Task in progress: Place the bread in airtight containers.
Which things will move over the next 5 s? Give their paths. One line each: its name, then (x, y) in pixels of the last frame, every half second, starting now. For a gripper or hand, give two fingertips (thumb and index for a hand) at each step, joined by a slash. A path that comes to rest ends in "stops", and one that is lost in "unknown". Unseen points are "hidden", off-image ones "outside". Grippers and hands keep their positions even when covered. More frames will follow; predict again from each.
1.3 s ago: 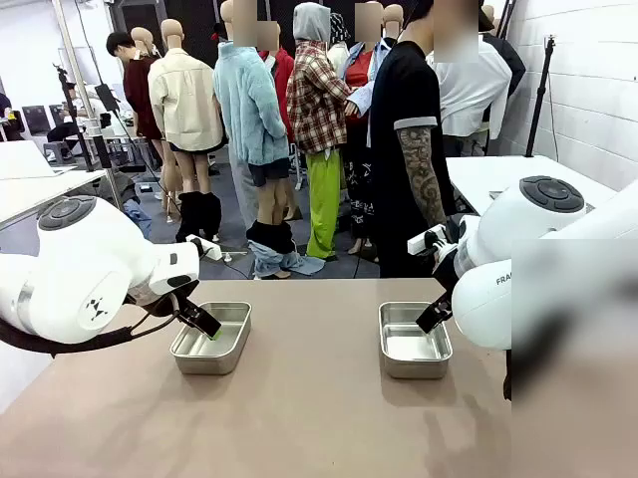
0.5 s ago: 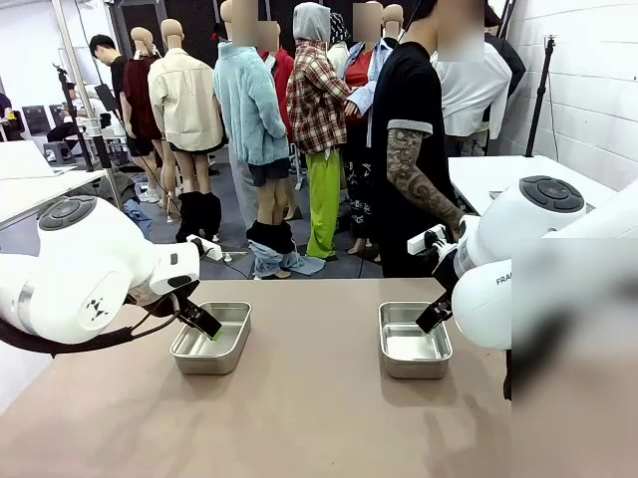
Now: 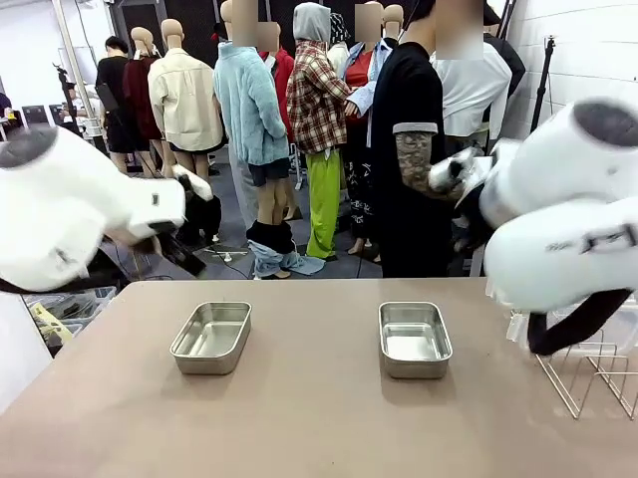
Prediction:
metal baking tray: hidden hidden hidden (551, 200) (518, 186) (419, 201) (343, 215) (323, 230) (329, 238) (321, 236) (316, 234)
croissant: hidden hidden hidden (541, 192) (504, 177) (413, 193) (343, 209) (327, 223) (333, 230) (325, 229) (319, 227)
croissant: hidden hidden hidden (532, 186) (520, 173) (441, 191) (378, 208) (364, 223) (371, 230) (362, 229) (356, 226)
metal tongs: hidden hidden hidden (553, 203) (505, 186) (386, 198) (301, 210) (288, 221) (293, 227) (284, 227) (279, 225)
hand on the left: outside outside outside (563, 212)/(558, 225) (489, 188)/(481, 201) (360, 193)/(352, 206) (266, 200)/(261, 212) (249, 211)/(246, 222) (257, 219)/(251, 231) (249, 220)/(243, 232) (244, 218)/(237, 231)
hand on the right: outside outside outside (525, 162)/(522, 179) (527, 142)/(526, 164) (469, 158)/(472, 187) (421, 178)/(423, 211) (408, 200)/(407, 232) (414, 209)/(415, 239) (403, 204)/(407, 236) (395, 201)/(400, 233)
robot's left gripper: (210, 282)/(179, 258) (124, 224)/(85, 203) (113, 233)/(76, 216) stops
robot's right gripper: (473, 249)/(436, 272) outside/(599, 179) outside outside stops

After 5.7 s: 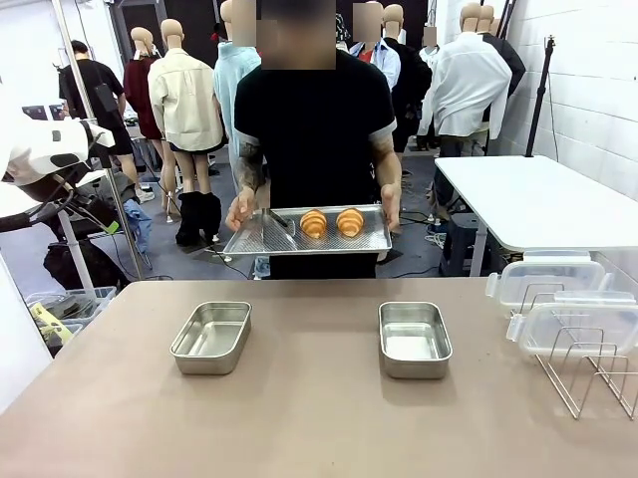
metal baking tray: (311, 230) (310, 229) (313, 229) (320, 227) (324, 226) stops
croissant: (313, 223) (313, 222) (316, 222) (322, 221) (327, 220) stops
croissant: (350, 222) (350, 221) (352, 222) (358, 220) (363, 219) stops
metal tongs: (274, 222) (275, 222) (278, 222) (284, 221) (288, 220) stops
hand on the left: (240, 215)/(234, 229) (240, 214)/(234, 228) (244, 213)/(237, 227) (251, 212)/(244, 225) (256, 210)/(249, 223) stops
hand on the right: (389, 197)/(393, 228) (389, 197)/(393, 227) (391, 199)/(395, 228) (399, 198)/(401, 226) (403, 197)/(405, 225) stops
robot's left gripper: (113, 229)/(76, 212) (113, 229)/(76, 212) (139, 229)/(102, 212) (187, 231)/(149, 219) (184, 275)/(142, 275) (189, 285)/(147, 287) (195, 322)/(154, 325) (202, 339)/(162, 341) (204, 345)/(168, 346) (196, 347)/(178, 347) (192, 346)/(192, 346)
robot's right gripper: outside outside outside (560, 230)/(507, 235) (505, 266)/(455, 265) (498, 270)/(449, 268) (472, 309)/(428, 308) (467, 326)/(425, 328) (458, 330)/(420, 332) (446, 334)/(429, 335) (439, 335)/(437, 335)

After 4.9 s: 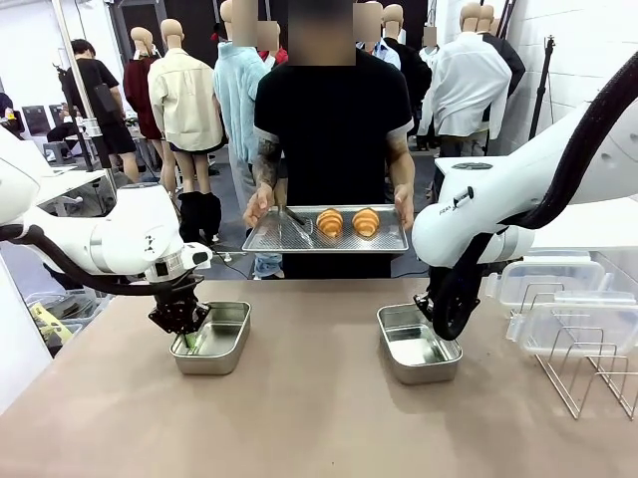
stainless steel container: (211, 338) (211, 338) (211, 338) (222, 309) (232, 281) (232, 274) stops
stainless steel container: (419, 344) (420, 344) (420, 344) (424, 319) (428, 295) (431, 289) stops
metal baking tray: (328, 228) (327, 228) (327, 228) (326, 228) (325, 227) (325, 226) (326, 225) (325, 227) (320, 234) stops
croissant: (330, 223) (329, 222) (330, 222) (329, 222) (327, 221) (327, 220) (327, 219) (325, 221) (319, 227) stops
croissant: (366, 222) (366, 221) (366, 222) (364, 222) (363, 221) (363, 220) (364, 218) (362, 220) (355, 224) (352, 226) (333, 193)
metal tongs: (292, 222) (291, 222) (291, 222) (290, 222) (289, 221) (289, 219) (289, 217) (285, 201) (321, 193) (332, 200) (310, 177)
hand on the left: (259, 212)/(251, 226) (258, 212)/(251, 226) (258, 212)/(251, 226) (257, 212)/(250, 226) (256, 211)/(249, 225) (273, 210)/(258, 221) (295, 208)/(269, 216) (293, 198)/(272, 206) (320, 184)/(305, 195) (328, 187)/(314, 198) (306, 165)/(292, 178)
hand on the right: (403, 199)/(407, 228) (403, 199)/(407, 227) (403, 199)/(407, 227) (401, 200)/(405, 227) (400, 200)/(404, 227) (398, 208)/(404, 226) (396, 217)/(404, 225) (395, 221)/(404, 227) (390, 221)/(399, 230) stops
robot's left gripper: (192, 346)/(190, 346) (192, 346)/(192, 346) (192, 346)/(192, 346) (206, 338)/(206, 338) (215, 288)/(215, 288) (205, 279)/(205, 279) stops
robot's right gripper: (439, 335)/(437, 335) (440, 335)/(438, 335) (440, 335)/(438, 335) (440, 331)/(438, 331) (449, 287)/(447, 287) (462, 281)/(459, 281) stops

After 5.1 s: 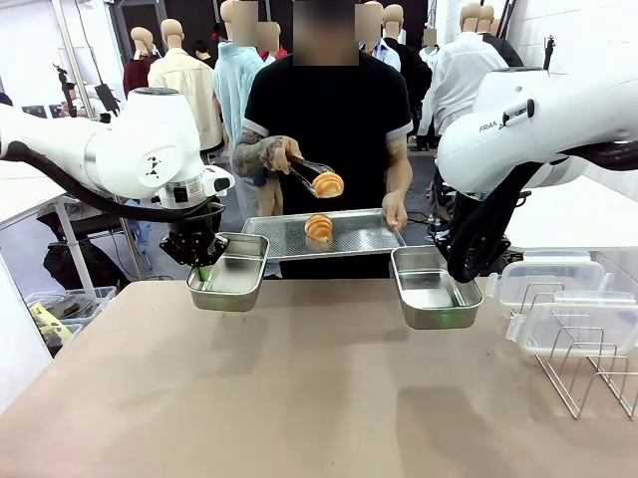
stainless steel container: (436, 288) (436, 288) (436, 288) (436, 288) (436, 288) (436, 288) (436, 288) (436, 288) (433, 309) (431, 316) (428, 320)
metal baking tray: (322, 235) (325, 233) (332, 236) (334, 235) (334, 229) (324, 231) (314, 234) (316, 231) (319, 226) stops
croissant: (319, 228) (322, 226) (328, 228) (330, 228) (333, 222) (323, 225) (314, 228) (316, 224) (319, 220) stops
croissant: (328, 185) (391, 234) (429, 280) (425, 282) (424, 286) (424, 287) (424, 287) (424, 287) (422, 310) (420, 317) (418, 319)
metal tongs: (305, 171) (360, 205) (395, 231) (382, 207) (308, 178) (282, 181) (274, 192) (275, 204) (280, 215) stops
hand on the left: (301, 159)/(286, 172) (349, 182)/(333, 201) (383, 201)/(366, 218) (371, 178)/(353, 195) (297, 166)/(282, 183) (276, 174)/(261, 192) (272, 186)/(257, 204) (272, 193)/(257, 208) (280, 205)/(262, 215) (273, 208)/(258, 218) (262, 210)/(251, 221)
hand on the right: (390, 220)/(399, 230) (394, 216)/(403, 225) (398, 215)/(407, 224) (401, 213)/(410, 223) (403, 216)/(412, 222) (393, 219)/(402, 226) (383, 220)/(392, 228) (384, 215)/(393, 222) (389, 215)/(398, 222) stops
robot's right gripper: (460, 280)/(458, 280) (460, 280)/(458, 280) (460, 280)/(458, 280) (460, 280)/(458, 280) (460, 280)/(458, 280) (460, 280)/(458, 280) (460, 280)/(458, 280) (460, 281)/(458, 281) (454, 302)/(452, 302) (454, 314)/(451, 314) (449, 320)/(447, 320)

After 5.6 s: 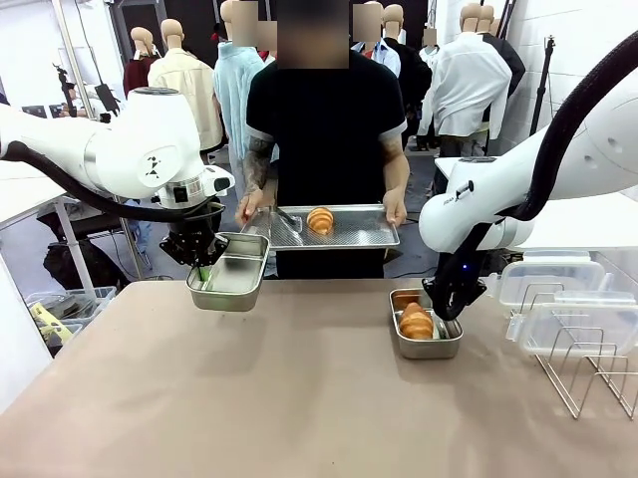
metal baking tray: (319, 227) (317, 228) (315, 229) (314, 229) (313, 228) (312, 228) (309, 228) stops
croissant: (320, 220) (318, 222) (317, 223) (316, 223) (315, 222) (315, 222) (312, 221) (309, 221) stops
metal tongs: (281, 220) (280, 221) (279, 221) (278, 221) (278, 220) (277, 219) (284, 209) (295, 197) stops
hand on the left: (249, 212)/(242, 225) (249, 213)/(243, 225) (250, 212)/(243, 225) (255, 209)/(242, 223) (259, 206)/(242, 221) (269, 206)/(248, 219) (286, 199)/(267, 208) (298, 185)/(280, 196) stops
hand on the right: (390, 218)/(398, 226) (389, 219)/(397, 228) (388, 220)/(396, 229) (386, 221)/(394, 229) (385, 221)/(393, 229) (384, 221)/(392, 229) (382, 221)/(391, 229) (379, 221)/(388, 230) stops
robot's right gripper: (448, 319)/(443, 319) (457, 319)/(431, 318) (472, 309)/(430, 309) (492, 289)/(446, 296) (561, 270)/(513, 294) (561, 270)/(513, 294) (577, 266)/(534, 296) (613, 237)/(582, 272) outside (590, 197)/(618, 227) (590, 223)/(612, 252)

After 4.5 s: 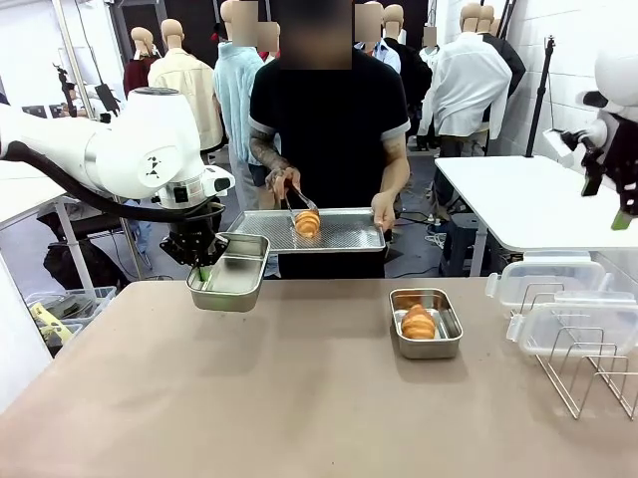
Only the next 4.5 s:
metal baking tray: (307, 230) (306, 231) (308, 232) (311, 231) (315, 232) (312, 231) (319, 228) (301, 216) (305, 218) (309, 220)
croissant: (307, 223) (306, 224) (292, 216) (252, 207) (246, 255) (241, 270) stops
metal tongs: (296, 200) (295, 201) (281, 192) (251, 183) (247, 216) (241, 214) (253, 181) (250, 201) (253, 206) (255, 209)
hand on the left: (298, 186)/(280, 198) (297, 187)/(279, 198) (285, 179)/(267, 188) (259, 169)/(237, 173) (258, 195)/(235, 198) (251, 200)/(226, 203) (248, 171)/(229, 185) (249, 193)/(236, 208) (253, 196)/(241, 212) (256, 198)/(244, 215)
hand on the right: (378, 221)/(387, 230) (377, 222)/(386, 231) (379, 223)/(388, 231) (382, 223)/(391, 231) (384, 221)/(393, 230) (383, 220)/(392, 229) (389, 218)/(398, 227) (376, 207)/(385, 217) (378, 209)/(386, 219) (380, 211)/(388, 220)
robot's right gripper: (590, 197)/(618, 227) (590, 223)/(612, 252) stops

